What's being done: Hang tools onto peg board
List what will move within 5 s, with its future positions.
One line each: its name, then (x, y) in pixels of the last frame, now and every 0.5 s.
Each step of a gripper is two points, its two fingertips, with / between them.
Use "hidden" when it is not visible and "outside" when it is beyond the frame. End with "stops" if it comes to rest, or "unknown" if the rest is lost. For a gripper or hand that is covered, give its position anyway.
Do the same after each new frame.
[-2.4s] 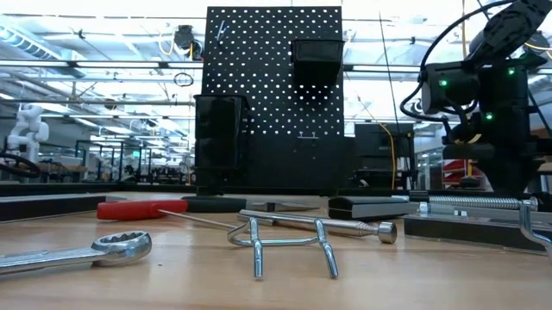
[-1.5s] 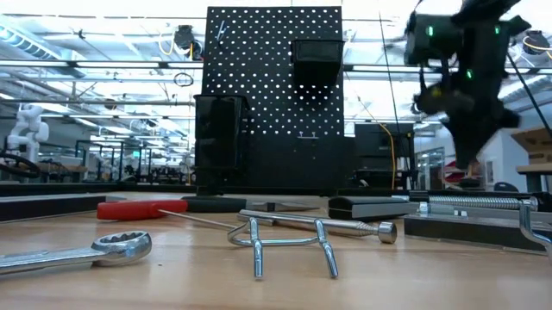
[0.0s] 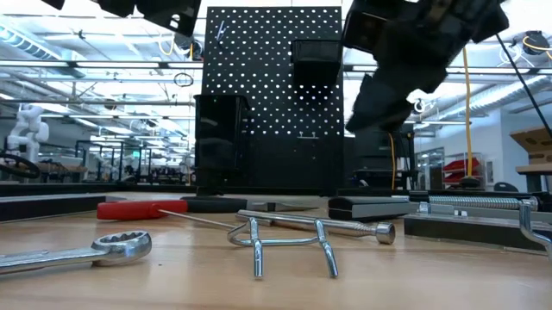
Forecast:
curved metal peg hook: (323, 221) (323, 221) (323, 221) (323, 221) (323, 221) (319, 199) (309, 143) (300, 87) (291, 61) (283, 56) hidden
robot's left gripper: outside (196, 3)/outside (195, 5)/outside (193, 10)/outside (194, 11)/(172, 0) (194, 11)/(172, 0) outside (258, 55)/(245, 56) (262, 55)/(251, 55) (262, 53)/(252, 54) (262, 54)/(262, 54)
robot's right gripper: (352, 116)/(346, 130) (363, 151)/(348, 163) (341, 209)/(331, 212) (350, 231)/(343, 229) (373, 265)/(372, 263) (367, 216)/(367, 216) (331, 117)/(331, 117) (312, 57)/(312, 57) (302, 46)/(302, 46) (295, 45)/(295, 45) (302, 42)/(302, 43)

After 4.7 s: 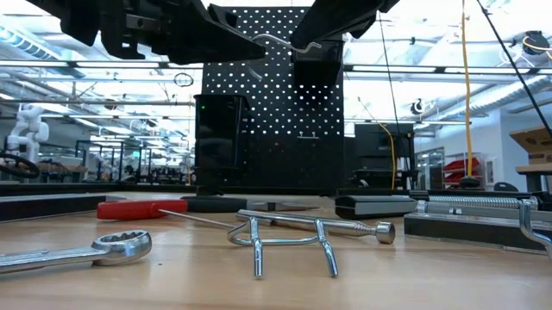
robot's left gripper: (260, 53)/(258, 53) (261, 62)/(261, 62) outside outside outside outside outside outside outside outside outside
robot's right gripper: (295, 45)/(295, 45) (329, 16)/(327, 21) (393, 30)/(391, 33) (391, 39)/(389, 42) outside outside outside outside outside outside outside

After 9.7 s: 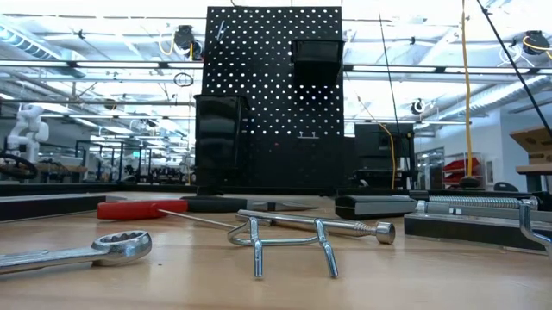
curved metal peg hook: (234, 2) (230, 2) hidden (241, 4) (243, 7) (240, 6) (238, 3) hidden (249, 2) stops
robot's left gripper: outside outside outside (241, 3)/(241, 3) (239, 3)/(239, 3) (239, 0)/(239, 0) outside outside outside outside outside
robot's right gripper: outside (414, 13)/(430, 10) (414, 19)/(430, 14) (414, 22)/(430, 17) (414, 23)/(429, 18) (410, 22)/(425, 17) stops

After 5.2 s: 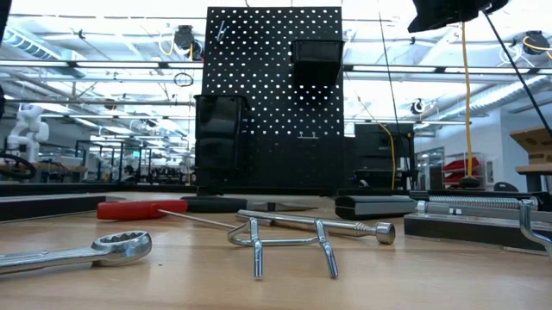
curved metal peg hook: (248, 3) (246, 4) (246, 7) (248, 11) (248, 14) (248, 18) (248, 19) (250, 19) (251, 20) (253, 31) (254, 43)
robot's left gripper: outside outside outside (242, 2)/(242, 2) (242, 5)/(242, 5) (244, 8)/(244, 8) (243, 8)/(243, 8) (247, 6)/(247, 6) (248, 7)/(248, 7) (246, 13)/(252, 12) (243, 8)/(253, 7)
robot's right gripper: (410, 29)/(426, 25) (404, 26)/(418, 21) (415, 30)/(429, 23) (427, 22)/(440, 18) stops

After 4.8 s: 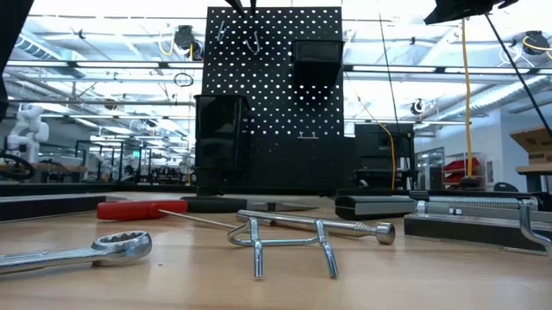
robot's left gripper: (243, 15)/(253, 13) outside outside (235, 27)/(243, 29) (199, 54)/(208, 53) (189, 10)/(195, 3) (220, 48)/(226, 40) (235, 42)/(242, 35) (235, 45)/(249, 32) (236, 50)/(254, 44) (209, 27)/(225, 38)
robot's right gripper: (426, 21)/(438, 18) (426, 21)/(438, 19) (424, 23)/(436, 20) (424, 23)/(436, 20) (424, 25)/(436, 22) (424, 25)/(436, 22) (424, 24)/(436, 21) (424, 24)/(436, 21) (424, 24)/(436, 21) (420, 25)/(432, 22) (420, 31)/(432, 28)

